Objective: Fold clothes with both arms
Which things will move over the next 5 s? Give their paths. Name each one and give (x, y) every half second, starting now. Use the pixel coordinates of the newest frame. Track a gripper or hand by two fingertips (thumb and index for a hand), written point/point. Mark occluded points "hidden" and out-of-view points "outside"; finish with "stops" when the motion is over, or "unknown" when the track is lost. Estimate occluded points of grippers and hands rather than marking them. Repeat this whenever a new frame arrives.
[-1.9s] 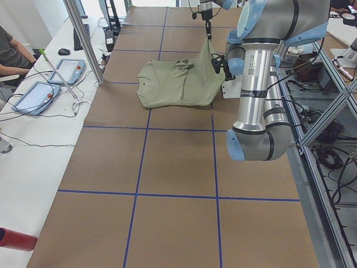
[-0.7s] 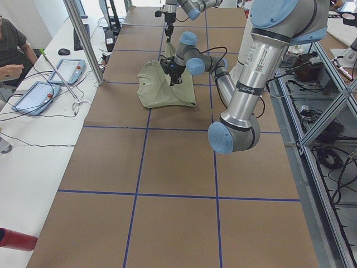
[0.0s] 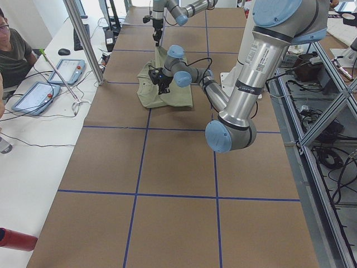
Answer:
human hand on the left: (3, 106)/(3, 114) (5, 86)/(5, 92) (7, 67)/(9, 72) (12, 50)/(15, 55) (16, 42)/(19, 46) (18, 45)/(22, 50) (21, 49)/(26, 54) (25, 55)/(29, 60) (28, 60)/(33, 66) stops
human hand on the right: outside outside outside outside (17, 45)/(19, 51) (14, 42)/(17, 48) (11, 38)/(13, 41) (6, 27)/(6, 27) (2, 18)/(1, 13) (1, 15)/(0, 10) (1, 13)/(0, 7)
robot's left gripper: (160, 94)/(160, 94) (155, 97)/(154, 96) (153, 100)/(153, 99) (152, 98)/(152, 97) (150, 97)/(149, 97) (148, 98)/(148, 97) (148, 97)/(148, 97) (148, 98)/(147, 96) (151, 101)/(146, 91) (152, 99)/(146, 88) (152, 97)/(146, 86)
robot's right gripper: (158, 47)/(158, 47) (155, 49)/(156, 48) (155, 50)/(155, 49) (153, 50)/(153, 50) (151, 51)/(152, 51) (151, 51)/(151, 51) (151, 51)/(151, 51) (151, 53)/(152, 53) (150, 54)/(154, 50) (166, 54)/(169, 50) (177, 59)/(180, 54)

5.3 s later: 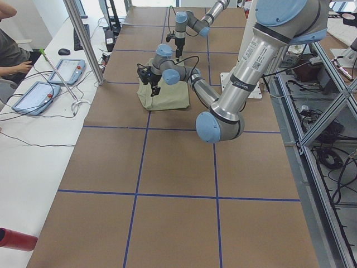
olive green shirt: (164, 84) (164, 84) (164, 84) (164, 84) (164, 84) (164, 83) (173, 78) (185, 72) (188, 71) (191, 70) (193, 70)
human hand on the left: (30, 61)/(33, 66) (31, 61)/(34, 65) (31, 60)/(34, 63) (27, 56)/(31, 60) (24, 54)/(28, 57) (23, 53)/(27, 57) outside outside outside outside (29, 57)/(31, 61)
human hand on the right: (1, 11)/(0, 6) (3, 18)/(1, 13) (6, 24)/(3, 21) (11, 32)/(11, 34) (16, 38)/(18, 43) (21, 41)/(23, 45) outside outside outside outside (31, 60)/(30, 64)
robot's left gripper: (152, 96)/(146, 86) (152, 96)/(146, 85) (152, 96)/(146, 85) (152, 96)/(147, 85) (152, 95)/(147, 84) (152, 93)/(147, 82) (152, 93)/(147, 81) (152, 93)/(147, 82) (153, 93)/(148, 82) (161, 90)/(156, 79) (185, 89)/(180, 79)
robot's right gripper: (178, 63)/(181, 58) (179, 63)/(181, 58) (180, 63)/(182, 58) (181, 65)/(183, 60) (182, 63)/(182, 63) (186, 58)/(186, 57) (200, 52)/(200, 51) (217, 53)/(217, 53) (224, 54)/(224, 53) (216, 51)/(218, 46) (199, 44)/(202, 41)

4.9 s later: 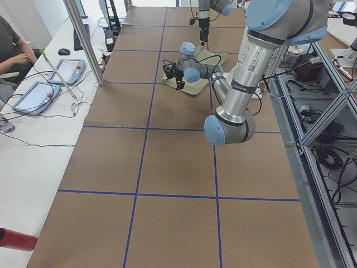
olive green shirt: (193, 70) (193, 70) (193, 70) (193, 70) (191, 70) (190, 71) (186, 72) (178, 76) (169, 79) (163, 82) (162, 82)
human hand on the left: (28, 56)/(31, 60) (29, 59)/(32, 62) (30, 61)/(33, 64) stops
robot's left gripper: (181, 90)/(176, 79) (200, 93)/(194, 84) (200, 96)/(194, 87) (200, 95)/(194, 88) (197, 93)/(195, 90) (192, 91)/(192, 90) (175, 90)/(175, 90) (156, 93)/(156, 92) (139, 89)/(139, 88) (131, 92)/(131, 88) (130, 89)/(129, 79)
robot's right gripper: (201, 45)/(204, 42) (190, 39)/(193, 37) (188, 39)/(192, 37) (188, 38)/(191, 36) (187, 38)/(191, 36) (187, 38)/(190, 36) (185, 36)/(189, 35) (183, 35)/(188, 34) (183, 36)/(187, 34) (182, 36)/(186, 34) (180, 38)/(185, 36)

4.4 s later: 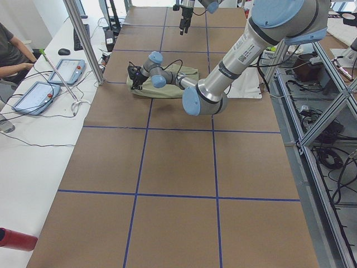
robot's left gripper: (132, 90)/(132, 89) (129, 90)/(128, 81) (139, 92)/(138, 81) (154, 90)/(152, 78) (166, 86)/(165, 73) (168, 86)/(167, 73) stops
robot's right gripper: (182, 36)/(186, 34) (181, 37)/(185, 35) (180, 42)/(183, 39) (178, 52)/(180, 46) (184, 64)/(184, 57) (189, 74)/(188, 65) (191, 75)/(190, 66) stops

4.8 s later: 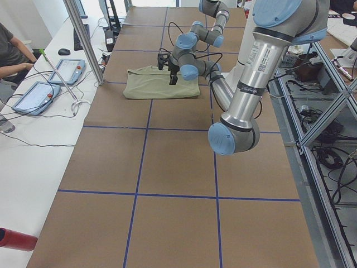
robot's right gripper: (193, 75)/(191, 66) (192, 71)/(190, 62) (192, 62)/(190, 53) (183, 63)/(181, 54) (178, 70)/(176, 61) (181, 73)/(179, 64) (182, 73)/(179, 64) (180, 71)/(178, 62) (178, 67)/(176, 58) (173, 63)/(171, 54) (166, 66)/(164, 57)

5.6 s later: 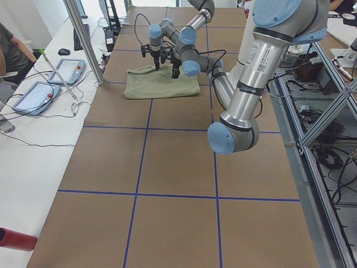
robot's right gripper: (157, 71)/(155, 62) (155, 71)/(153, 63) (153, 69)/(151, 61) (151, 66)/(149, 57) (147, 65)/(145, 57) (144, 70)/(142, 62) (142, 74)/(140, 66) (141, 74)/(139, 65) (139, 70)/(137, 61) (137, 67)/(136, 58) (137, 62)/(136, 54)

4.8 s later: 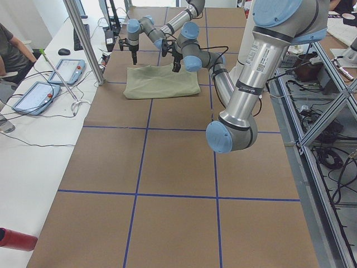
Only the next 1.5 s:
robot's left gripper: (174, 71)/(173, 57) (183, 74)/(181, 61) (195, 84)/(191, 73) (199, 93)/(195, 83)
robot's right gripper: (136, 65)/(134, 57) (143, 58)/(141, 51) (160, 51)/(158, 45) (167, 48)/(166, 42)

